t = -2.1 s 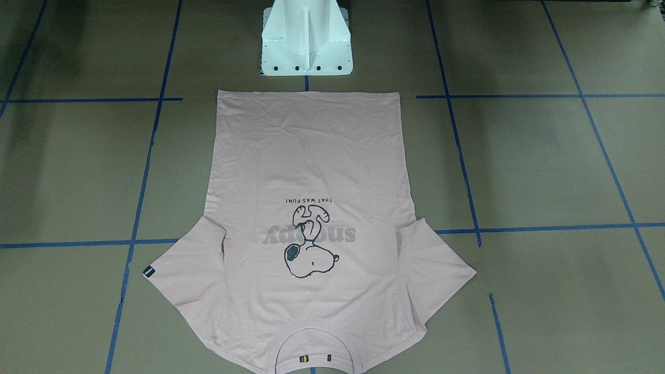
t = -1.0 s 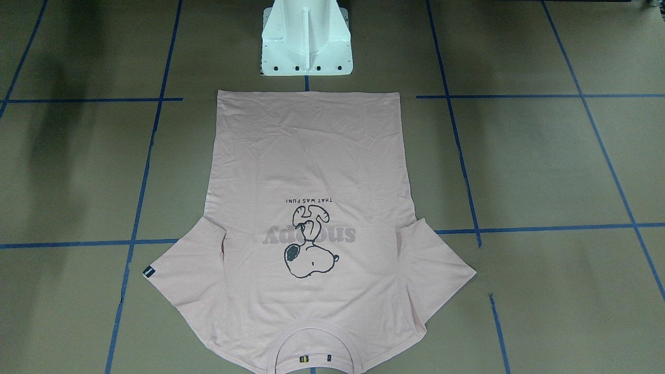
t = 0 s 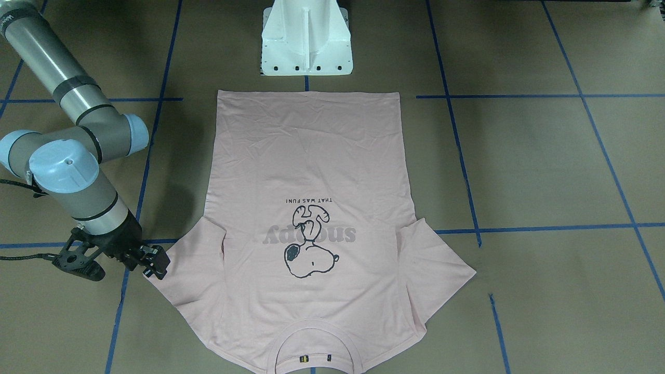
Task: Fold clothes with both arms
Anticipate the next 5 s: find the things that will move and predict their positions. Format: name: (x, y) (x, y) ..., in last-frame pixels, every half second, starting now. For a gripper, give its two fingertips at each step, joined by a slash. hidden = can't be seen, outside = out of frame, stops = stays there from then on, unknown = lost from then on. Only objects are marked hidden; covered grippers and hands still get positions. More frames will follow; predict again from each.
robot's left gripper: outside outside outside outside outside outside outside/(653, 139) (547, 208)/(511, 199) (499, 254)/(464, 251) (484, 268)/(456, 266) (476, 272)/(456, 271)
robot's right gripper: (163, 280)/(135, 272) (160, 284)/(135, 277) (155, 284)/(140, 279) (165, 281)/(164, 281) (225, 285)/(224, 285) (243, 297)/(240, 296) (263, 300)/(235, 293) (226, 261)/(190, 256) (187, 238)/(153, 234) stops

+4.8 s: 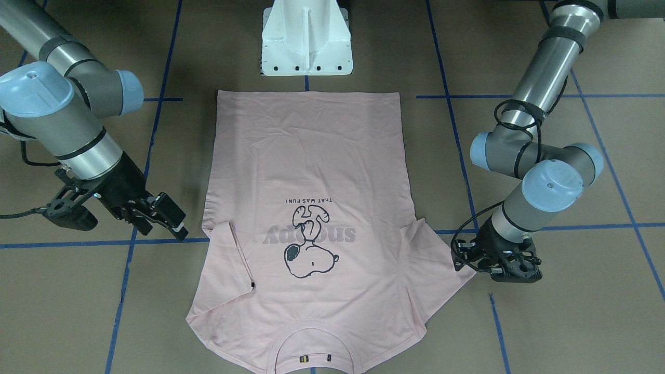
robot's left gripper: (479, 271)/(456, 269) (458, 274)/(458, 274) (406, 263)/(406, 263) (381, 281)/(381, 281) (391, 255)/(364, 253) (414, 203)/(383, 195) (416, 199)/(385, 192) (416, 199)/(385, 192) (416, 200)/(386, 193) (412, 196)/(382, 191) (406, 129)/(379, 131)
robot's right gripper: (184, 240)/(151, 235) (184, 240)/(150, 236) (182, 240)/(148, 236) (180, 240)/(145, 236) (195, 231)/(162, 227) (232, 151)/(206, 146) (235, 110)/(212, 103) (233, 103)/(214, 97) (228, 102)/(221, 100) (226, 97)/(226, 97) (228, 88)/(227, 88)

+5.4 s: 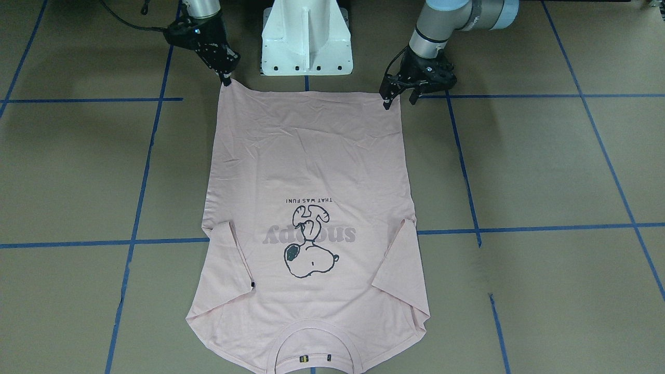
pink Snoopy T-shirt: (309, 234) (309, 234) (309, 234) (309, 234) (308, 231) (304, 216) (301, 209) (304, 234) (306, 253) (306, 257) (306, 261)
robot's left gripper: (410, 105)/(385, 109) (406, 95)/(385, 100) (405, 95)/(385, 100) (404, 97)/(386, 101) (392, 97)/(390, 97) (383, 76)/(382, 76) (382, 59)/(382, 59) (405, 152)/(404, 152) (437, 230)/(437, 230) (430, 284)/(429, 285) (430, 300)/(426, 301)
robot's right gripper: (228, 88)/(227, 88) (228, 88)/(227, 88) (227, 88)/(227, 88) (228, 88)/(227, 88) (227, 88)/(227, 88) (215, 79)/(214, 79) (200, 70)/(199, 70) (193, 164)/(193, 164) (176, 248)/(175, 248) (187, 296)/(187, 295) (193, 308)/(191, 307)

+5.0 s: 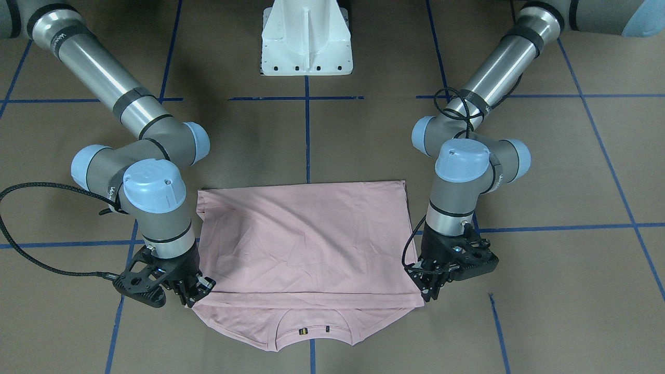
pink Snoopy T-shirt: (306, 261) (306, 261) (306, 261) (306, 261) (306, 261) (305, 259) (303, 257) (267, 194) (240, 146) stops
robot's left gripper: (429, 300)/(427, 301) (437, 289)/(426, 291) (439, 263)/(425, 265) (439, 262)/(425, 263) (439, 261)/(425, 263) (439, 261)/(424, 263) (441, 259)/(427, 260) (439, 254)/(424, 255) (428, 240)/(414, 240) (388, 163)/(374, 163) (367, 128)/(348, 132)
robot's right gripper: (192, 307)/(190, 307) (206, 303)/(190, 297) (210, 225)/(190, 219) (210, 195)/(191, 189) (212, 197)/(194, 191) (205, 198)/(200, 196) (202, 182)/(201, 182) (198, 98)/(198, 98) (204, 39)/(201, 38) (203, 94)/(182, 89) (176, 165)/(149, 157)

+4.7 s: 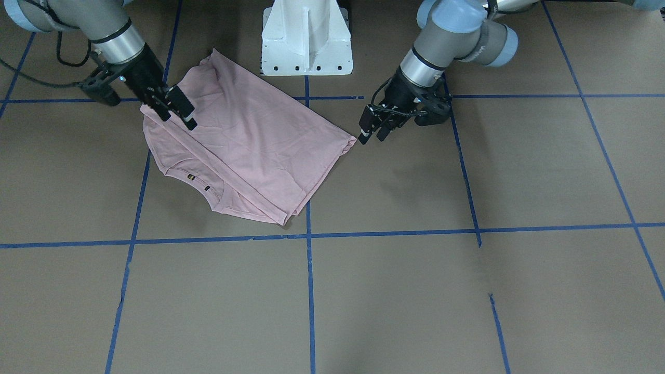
pink Snoopy T-shirt: (241, 146) (241, 146) (241, 146) (241, 146) (241, 146) (265, 165) (293, 186) (310, 205) (327, 224) (340, 239) (340, 239)
robot's left gripper: (378, 142)/(361, 144) (361, 126)/(343, 131) (358, 132)/(341, 136) (353, 138)/(337, 141) (349, 143)/(348, 143) (368, 162)/(368, 162) (389, 227)/(389, 227) (419, 312)/(419, 312) (427, 291)/(414, 294) (430, 264)/(418, 266) (430, 259)/(417, 261)
robot's right gripper: (194, 128)/(169, 121) (172, 170)/(145, 162) (170, 173)/(143, 164) (170, 173)/(144, 164) (170, 175)/(143, 166) (172, 175)/(145, 166) (173, 175)/(145, 166) (178, 173)/(151, 165) (231, 155)/(204, 150) (286, 132)/(264, 126) (295, 140)/(275, 133)

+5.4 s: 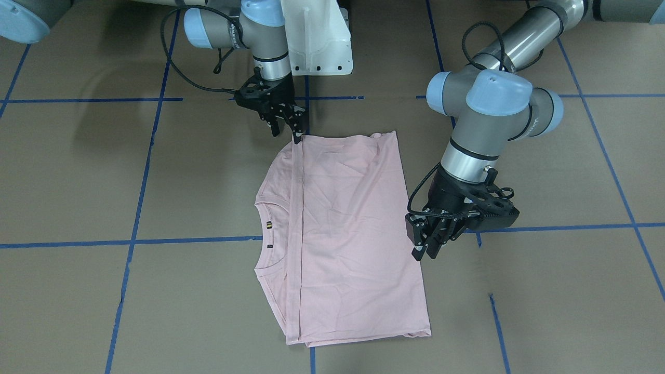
robot's left gripper: (429, 258)/(415, 260) (429, 258)/(415, 260) (429, 258)/(415, 260) (429, 258)/(415, 260) (431, 254)/(418, 255) (429, 195)/(415, 196) (403, 143)/(385, 146) (398, 139)/(381, 143) (398, 140)/(381, 145) (393, 135)/(377, 140) (391, 134)/(377, 138)
robot's right gripper: (298, 144)/(278, 138) (306, 149)/(285, 143) (302, 151)/(287, 146) (295, 151)/(292, 150) (297, 145)/(297, 145) (294, 132)/(294, 132) (294, 127)/(293, 127) stops

